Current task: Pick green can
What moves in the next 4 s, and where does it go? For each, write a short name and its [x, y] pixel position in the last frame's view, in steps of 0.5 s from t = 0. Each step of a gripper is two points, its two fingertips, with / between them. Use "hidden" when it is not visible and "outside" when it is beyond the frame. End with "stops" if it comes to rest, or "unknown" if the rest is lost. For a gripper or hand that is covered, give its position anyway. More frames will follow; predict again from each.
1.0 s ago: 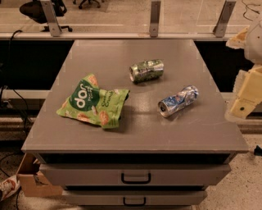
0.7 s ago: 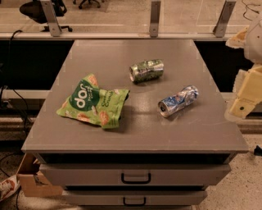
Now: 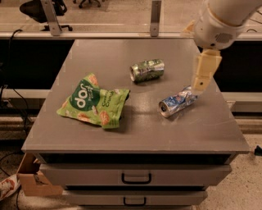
green can: [147, 71] [147, 71] [147, 71] [147, 71] [147, 71] [146, 71] [145, 73] [147, 64] [149, 55]
robot gripper: [196, 94]/[182, 34] [177, 90]/[162, 36] [159, 85]/[143, 38] [157, 86]/[141, 43] [155, 87]/[140, 49] [152, 85]/[142, 58] [148, 81]/[142, 67] [149, 74]/[144, 59] [151, 64]/[145, 50]

